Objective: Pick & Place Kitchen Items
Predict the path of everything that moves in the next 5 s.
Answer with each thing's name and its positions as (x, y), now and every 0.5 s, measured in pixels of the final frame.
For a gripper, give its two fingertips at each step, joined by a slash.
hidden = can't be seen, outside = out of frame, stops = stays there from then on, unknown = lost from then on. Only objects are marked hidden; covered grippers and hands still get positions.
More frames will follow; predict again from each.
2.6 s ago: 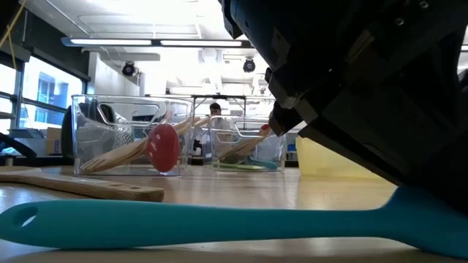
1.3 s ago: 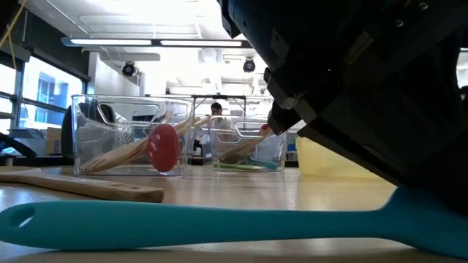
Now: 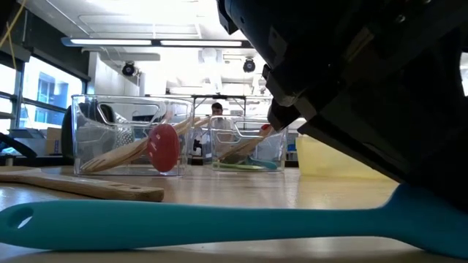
teal silicone spatula: (254, 223) (261, 217) (276, 210) (338, 108) (373, 11) (319, 3) (280, 28) (263, 70) (252, 107) (244, 129) (240, 145)
right gripper: (465, 215)/(448, 206) (461, 221)/(436, 214) outside outside (407, 2)/(402, 0) (345, 10)/(341, 6) (314, 32)/(312, 27) (295, 65)/(292, 61) (279, 96)/(276, 92) (267, 117)/(264, 114) (253, 120)/(253, 118)

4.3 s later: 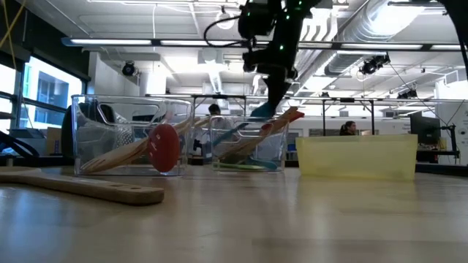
teal silicone spatula: (246, 124) (239, 136) (241, 159) stops
broad wooden spoon: (66, 185) (66, 185) (66, 185) (66, 185) (66, 185) (66, 185) (66, 185) (66, 185) (66, 185) (66, 185) (100, 194)
left gripper: outside outside outside outside outside outside outside outside outside (1, 172)/(7, 171) (10, 176)/(20, 175)
right gripper: (271, 112)/(268, 109) (260, 124)/(257, 121) (243, 115)/(246, 113) (233, 68)/(238, 66) outside outside outside outside outside outside outside

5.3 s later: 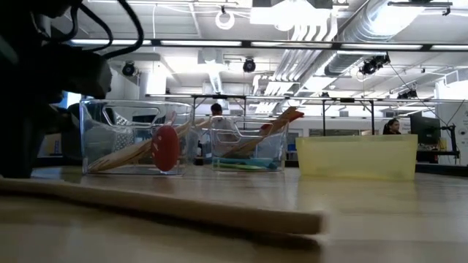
broad wooden spoon: (132, 202) (216, 200) (223, 198) (232, 196) (234, 196) (234, 195) (235, 195) (235, 195) (234, 196) (228, 195) (223, 194)
left gripper: (13, 180)/(26, 179) (60, 183)/(72, 183) (64, 183)/(75, 183) (79, 184)/(91, 183) (82, 184)/(94, 183) (83, 184)/(95, 183) stops
right gripper: outside outside outside outside outside (467, 219)/(438, 199) (467, 215)/(422, 199) (462, 211)/(406, 198) (447, 205)/(389, 197) (422, 203)/(381, 196) (397, 201)/(374, 194)

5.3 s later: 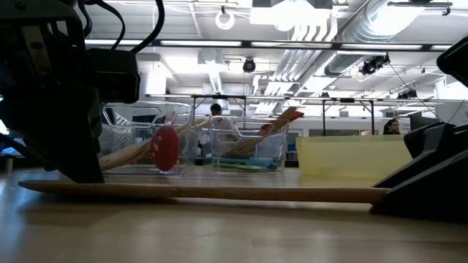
broad wooden spoon: (219, 193) (216, 192) (213, 192) (201, 198) (192, 199) hidden hidden hidden hidden hidden hidden
left gripper: (87, 184)/(99, 183) (87, 161)/(97, 160) (86, 137)/(94, 138) (132, 31)/(140, 32) (139, 12)/(147, 12) outside outside outside outside outside outside
right gripper: (382, 200)/(369, 193) (379, 199)/(368, 192) (377, 198)/(367, 192) (413, 204)/(387, 195) (431, 197)/(399, 181) outside outside outside outside outside outside

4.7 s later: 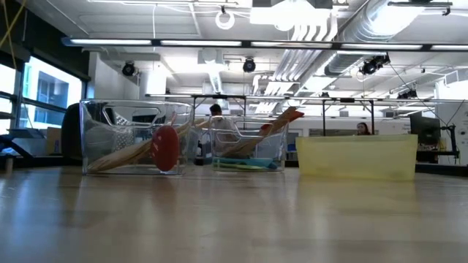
broad wooden spoon: hidden hidden hidden hidden hidden (48, 7) (69, 9) (102, 1) (122, 21) (143, 41) (146, 73)
left gripper: outside outside outside outside outside outside outside outside outside (191, 25)/(188, 22) (185, 57)/(183, 53)

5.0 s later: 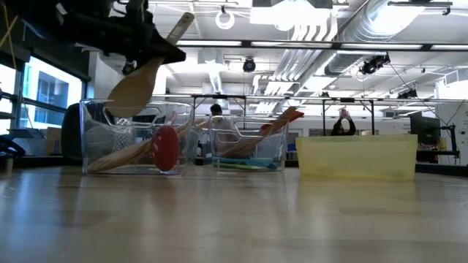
broad wooden spoon: (146, 73) (136, 89) (126, 104) (116, 120) (117, 125) (117, 128) (117, 131) stops
clear plastic bin: (136, 137) (132, 137) (129, 137) (125, 137) (116, 136) (111, 136) (107, 136) stops
red slotted spoon: (166, 145) (162, 145) (158, 145) (154, 145) (142, 142) (136, 140) (132, 139) stops
slotted wooden spoon: (140, 149) (138, 149) (136, 149) (133, 149) (127, 148) (123, 147) stops
left gripper: (185, 57)/(183, 53) (176, 71)/(174, 67) (168, 84)/(166, 81) (159, 98)/(157, 95) (158, 104)/(158, 95) (160, 103)/(163, 88) (164, 99)/(169, 80) (176, 57)/(173, 40) (158, 36)/(155, 28) (135, 28)/(133, 25) (113, 25)/(111, 22)
right gripper: outside outside outside outside outside outside outside (301, 3)/(305, 4) (317, 20)/(321, 22) (337, 36)/(340, 39) (357, 50)/(360, 54)

